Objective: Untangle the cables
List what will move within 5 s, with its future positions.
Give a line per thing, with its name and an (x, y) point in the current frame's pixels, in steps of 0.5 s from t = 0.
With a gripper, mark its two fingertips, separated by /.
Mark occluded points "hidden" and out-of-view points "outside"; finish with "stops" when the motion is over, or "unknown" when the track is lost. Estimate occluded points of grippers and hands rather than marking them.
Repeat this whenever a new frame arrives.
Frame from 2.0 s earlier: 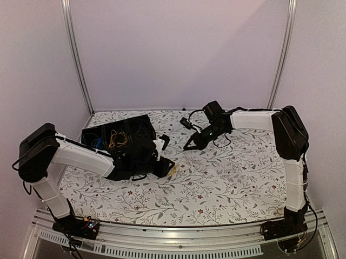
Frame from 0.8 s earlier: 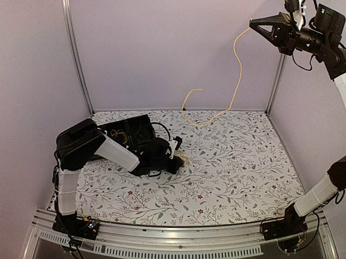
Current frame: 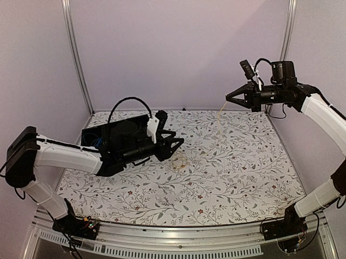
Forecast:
yellow cable: (214, 138) (212, 138) (213, 140) (200, 129) (153, 107) (148, 111) (140, 109) (118, 119) (117, 132) (117, 138) (118, 141)
robot's left gripper: (175, 134)/(183, 140) (203, 123)/(210, 129) (216, 125)/(218, 127) (206, 113)/(207, 113) (164, 78)/(164, 78) (152, 85)/(152, 85) (141, 81)/(142, 81) (121, 97)/(121, 97) (119, 107)/(119, 107) (114, 130)/(114, 130) (119, 134)/(121, 133)
robot's right gripper: (227, 98)/(227, 98) (222, 102)/(222, 102) (220, 107)/(220, 107) (228, 121)/(231, 114) (228, 134)/(231, 126) (229, 135)/(232, 126) (229, 136)/(233, 128) (229, 136)/(232, 127) (229, 137)/(232, 128) stops

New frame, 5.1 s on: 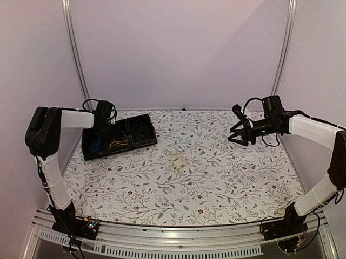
yellow cable: (178, 161) (178, 161) (178, 161) (178, 161) (186, 152) (202, 143) (213, 142) (215, 137) (215, 123) (223, 113) (217, 133)
robot's left gripper: (117, 135)/(121, 134) (108, 107)/(114, 105) (151, 136)/(157, 137) (164, 160)/(170, 159) (175, 154)/(176, 154) (198, 131)/(198, 132) (205, 132)/(206, 132) (206, 132)/(209, 135) (205, 142)/(206, 143) (183, 153)/(185, 153) (179, 130)/(185, 136)
robot's right gripper: (228, 139)/(231, 131) (226, 140)/(229, 131) (218, 150)/(220, 141) (216, 156)/(217, 147) (216, 154)/(217, 145) (219, 131)/(221, 119) (216, 135)/(216, 125) (215, 131)/(215, 131) (221, 106)/(221, 106) (230, 93)/(230, 92) (223, 120)/(223, 119)

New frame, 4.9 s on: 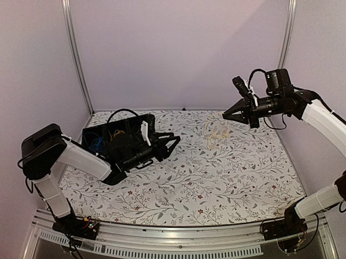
yellow cable: (217, 132) (216, 135) (217, 139) (208, 135) (208, 134) (208, 134) (188, 127) (177, 122) (173, 123) (150, 101) (97, 95)
robot's left gripper: (174, 135)/(180, 139) (200, 119)/(205, 126) (210, 129)/(211, 130) (202, 123)/(202, 123) (203, 121)/(203, 121) (203, 122)/(203, 122) (163, 116)/(163, 116) (122, 119)/(123, 119) (125, 119)/(125, 119) (112, 75)/(113, 75) (103, 58)/(103, 58)
robot's right gripper: (224, 116)/(224, 116) (222, 120)/(222, 120) (221, 126)/(221, 124) (228, 143)/(228, 131) (221, 148)/(222, 134) (216, 145)/(216, 145) (237, 127)/(237, 127) (247, 122)/(247, 122) (230, 122)/(230, 121) (195, 125)/(196, 124) (193, 145)/(193, 137)

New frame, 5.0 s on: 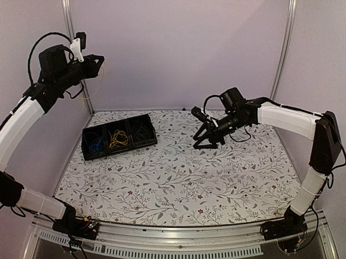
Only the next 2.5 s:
yellow cable: (93, 94) (116, 114) (112, 122) (116, 133) (117, 136) (118, 138)
robot's left gripper: (102, 59)/(103, 59) (99, 65)/(100, 65) (99, 83)/(99, 83) (106, 110)/(106, 110) (115, 129)/(116, 129) (113, 132)/(118, 131)
robot's right gripper: (194, 148)/(194, 140) (204, 159)/(205, 147) (204, 159)/(206, 148) (204, 161)/(206, 150) (204, 164)/(206, 152) (205, 164)/(206, 152)

